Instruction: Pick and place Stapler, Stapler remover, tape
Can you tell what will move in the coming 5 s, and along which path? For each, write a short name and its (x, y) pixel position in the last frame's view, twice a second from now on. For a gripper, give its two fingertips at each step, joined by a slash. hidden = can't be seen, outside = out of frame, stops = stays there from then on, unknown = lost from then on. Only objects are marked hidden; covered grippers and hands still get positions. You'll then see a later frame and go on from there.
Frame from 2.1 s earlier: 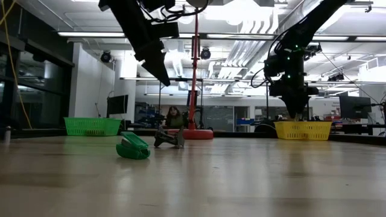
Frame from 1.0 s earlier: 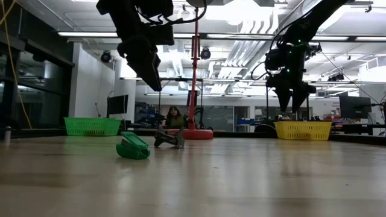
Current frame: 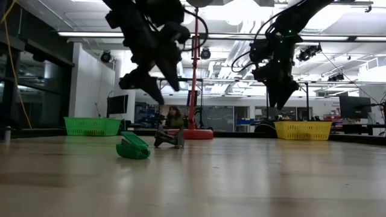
dark metal staple remover: (169, 138) (169, 138) (169, 138) (169, 138) (169, 138) (163, 138) (156, 138) (143, 138) (124, 137) (119, 137) (176, 107)
robot's left gripper: (163, 101)/(176, 89) (156, 111)/(170, 105) (168, 123)/(183, 118) (166, 131)/(182, 126) (168, 131)/(184, 126) (168, 138)/(184, 134) (161, 145)/(177, 142) (143, 144)/(157, 144) (124, 142)/(131, 143) (125, 141)/(128, 141) (182, 106)/(186, 104)
robot's right gripper: (273, 107)/(279, 109) (271, 106)/(277, 108) (271, 105)/(276, 108) (271, 105)/(276, 108) (270, 105)/(275, 108) (271, 105)/(275, 108) (271, 105)/(276, 108) (271, 105)/(275, 108) (271, 105)/(275, 108) (271, 105)/(275, 108) (263, 95)/(264, 103)

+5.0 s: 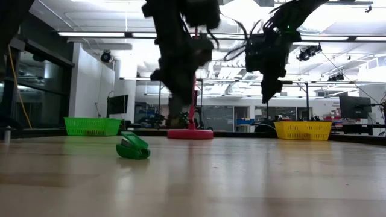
dark metal staple remover: (176, 107) (201, 52) (222, 17) (223, 13) (226, 13) (227, 11) (228, 10) (230, 10) (248, 37) (269, 70) (279, 88)
robot's left gripper: (182, 106)/(186, 104) (204, 51)/(207, 49) (223, 15)/(226, 12) (225, 10)/(228, 7) (228, 8)/(231, 4) (228, 7)/(231, 3) (229, 6)/(232, 3) (229, 6)/(233, 0) (225, 0)/outside (203, 19)/(207, 14) (197, 25)/(201, 22)
robot's right gripper: (263, 95)/(264, 103) (241, 49)/(235, 61) (232, 17)/(226, 29) (228, 11)/(223, 24) (229, 22)/(226, 31) (227, 11)/(222, 21) (225, 10)/(222, 17) (225, 12)/(223, 17) (236, 42)/(235, 45) (272, 83)/(275, 83) (287, 106)/(291, 107)

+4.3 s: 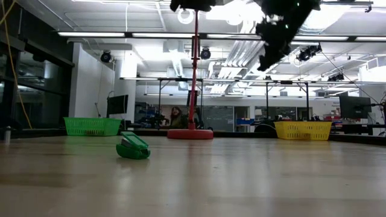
dark metal staple remover: (265, 63) (275, 81) (285, 99) (293, 111) (296, 113) (297, 120) (299, 126) (300, 131) stops
robot's left gripper: (210, 9)/(214, 4) (199, 24)/(202, 20) (194, 29)/(197, 26) (182, 38)/(184, 37) (174, 42)/(171, 45) (161, 53)/(158, 56) (160, 56)/(156, 59) stops
robot's right gripper: (260, 70)/(261, 70) (287, 103)/(291, 103) (287, 115)/(292, 115) (288, 115)/(293, 115) (293, 116)/(299, 118) (302, 119)/(310, 121) (297, 119)/(308, 124) (296, 119)/(307, 124) (271, 103)/(282, 110) (252, 76)/(261, 83) (248, 35)/(252, 45)

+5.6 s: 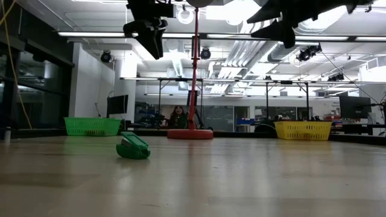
robot's left gripper: (161, 57)/(157, 59) (161, 57)/(157, 59) (159, 58)/(155, 60) (158, 58)/(155, 60) (162, 57)/(160, 54) (163, 42)/(159, 34) (159, 29)/(147, 20) (152, 54)/(103, 42) (150, 109)/(102, 106) (151, 144)/(102, 146) (140, 154)/(97, 158)
robot's right gripper: (246, 25)/(250, 37) (270, 33)/(269, 48) (287, 37)/(285, 52) (294, 46)/(292, 60) (296, 55)/(293, 68) stops

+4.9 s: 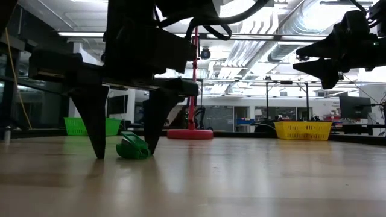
green stapler: (133, 146) (133, 146) (133, 146) (132, 146) (136, 126) (134, 115) (130, 109) (124, 105) (116, 105) (108, 106) (102, 114)
robot's left gripper: (143, 154)/(96, 158) (133, 156)/(103, 159) (129, 157)/(108, 159) (127, 157)/(115, 159) (134, 133)/(124, 133) (134, 115)/(129, 116) (129, 109)/(128, 110) (118, 103)/(119, 103) (102, 103)/(104, 105) (101, 107)/(104, 108) (94, 115)/(98, 115)

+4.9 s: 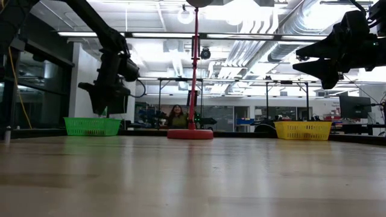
green stapler: (102, 112) (99, 128) stops
robot's left gripper: (94, 113)/(97, 113) (93, 116)/(100, 117) (113, 111)/(120, 111) (164, 90)/(169, 88) (190, 51)/(195, 47) (186, 41)/(187, 35) (145, 47)/(142, 42) (112, 57)/(107, 52) (99, 40)/(89, 41) (99, 37)/(89, 40) (100, 49)/(90, 54)

